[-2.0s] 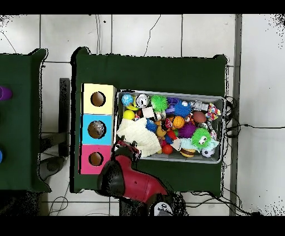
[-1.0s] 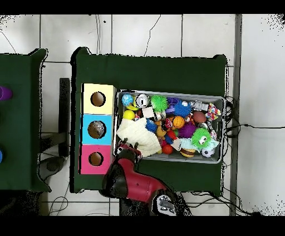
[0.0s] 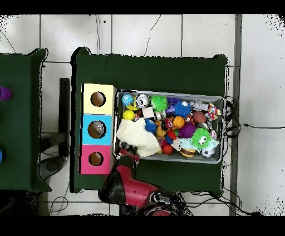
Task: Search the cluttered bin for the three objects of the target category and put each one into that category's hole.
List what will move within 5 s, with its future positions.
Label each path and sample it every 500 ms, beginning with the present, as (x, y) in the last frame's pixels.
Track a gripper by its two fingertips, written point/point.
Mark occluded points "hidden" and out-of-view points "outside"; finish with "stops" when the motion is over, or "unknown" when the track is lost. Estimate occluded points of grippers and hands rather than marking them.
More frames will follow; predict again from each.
gripper: (128, 145)/(136, 148) (129, 146)/(129, 146) (129, 146)/(129, 146) (128, 144)/(128, 144) (130, 140)/(130, 140) (131, 135)/(131, 135) (128, 126)/(128, 126) (134, 121)/(134, 121) (134, 116)/(134, 116) (133, 115)/(133, 115) (134, 112)/(134, 112)

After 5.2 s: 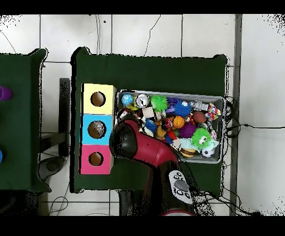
gripper: (134, 111)/(134, 111) (138, 105)/(138, 105) (170, 105)/(170, 105) (177, 122)/(177, 122) (160, 128)/(160, 128) (155, 133)/(155, 133) (151, 139)/(154, 140) (148, 138)/(156, 141) (151, 138)/(158, 141) (164, 137)/(172, 141) (155, 138)/(163, 141)

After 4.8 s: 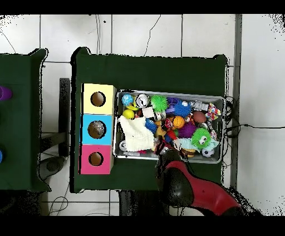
gripper: (163, 138)/(171, 142) (148, 138)/(155, 141) (146, 140)/(153, 144) (153, 140)/(160, 144) (152, 139)/(159, 143) (148, 138)/(155, 141) (152, 134)/(159, 138) (155, 135)/(162, 138) (156, 135)/(162, 139) (152, 138)/(159, 141) (155, 136)/(162, 139)

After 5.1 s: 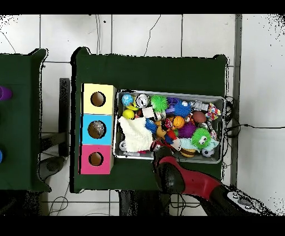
gripper: (156, 136)/(163, 139) (156, 136)/(163, 139) (155, 137)/(162, 140) (159, 137)/(165, 142) (164, 138)/(170, 144) (167, 139)/(172, 145) (165, 139)/(171, 144) (162, 138)/(167, 144) (161, 141)/(166, 148) (160, 142)/(165, 148) (157, 141)/(162, 147)

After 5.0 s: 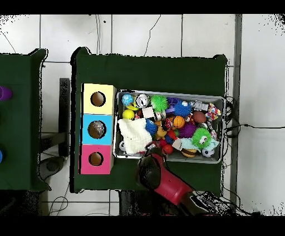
crushed clear plastic bottle: hidden hidden hidden hidden hidden hidden (147, 141) (147, 141) (146, 141) (141, 143) (136, 146)
gripper: (156, 141)/(161, 147) (154, 141)/(159, 147) (155, 141)/(159, 147) (156, 144)/(157, 145) (157, 144)/(158, 145) (160, 142)/(160, 143) (160, 143)/(161, 144) (161, 141)/(162, 142) (161, 141)/(162, 142) (154, 145)/(155, 147) (152, 147)/(154, 148)

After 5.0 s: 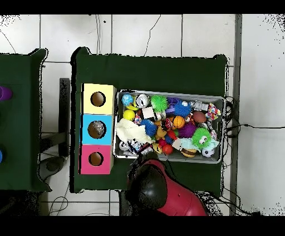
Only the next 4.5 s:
crushed clear plastic bottle: (135, 147) (130, 147) (120, 147) (117, 144) (113, 142) (107, 142) (104, 142) (100, 143) (95, 146) (95, 146)
gripper: (152, 147)/(154, 148) (147, 146)/(149, 147) (136, 146)/(137, 148) (133, 144)/(134, 145) (129, 142)/(130, 143) (122, 143)/(123, 145) (121, 144)/(122, 146) (117, 145)/(118, 146) (111, 148)/(112, 149) (111, 148)/(112, 150)

